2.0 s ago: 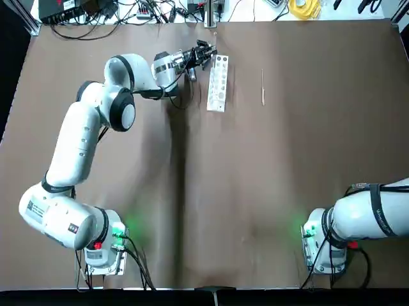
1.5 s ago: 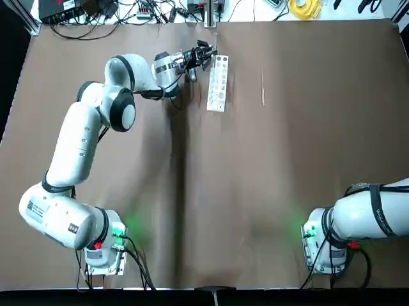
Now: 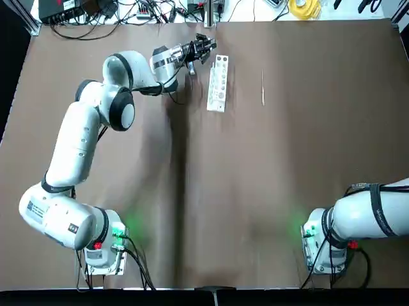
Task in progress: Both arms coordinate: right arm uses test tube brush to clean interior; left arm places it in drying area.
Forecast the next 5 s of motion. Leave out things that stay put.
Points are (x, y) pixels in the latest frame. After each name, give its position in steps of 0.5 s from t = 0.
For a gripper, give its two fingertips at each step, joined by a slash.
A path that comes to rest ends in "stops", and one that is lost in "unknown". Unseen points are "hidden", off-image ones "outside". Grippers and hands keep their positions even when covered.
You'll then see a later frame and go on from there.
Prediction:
clear glass test tube: (215, 41) (215, 43) (215, 45) (215, 46) (215, 47) (215, 49) (215, 50) stops
left gripper: (215, 42)/(216, 46) (216, 44)/(217, 47) (216, 45)/(217, 49) (217, 47)/(217, 51) (217, 48)/(217, 52) (217, 50)/(217, 54) (216, 52)/(216, 55) stops

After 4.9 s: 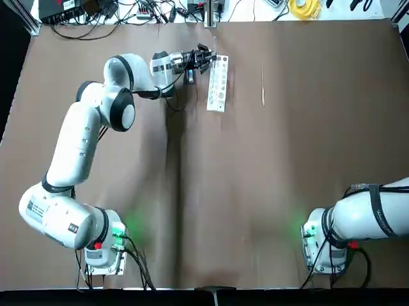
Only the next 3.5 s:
left gripper: (216, 54)/(216, 58) (215, 48)/(215, 60) (213, 42)/(214, 62) (202, 31)/(200, 54) (190, 20)/(186, 46) outside outside outside

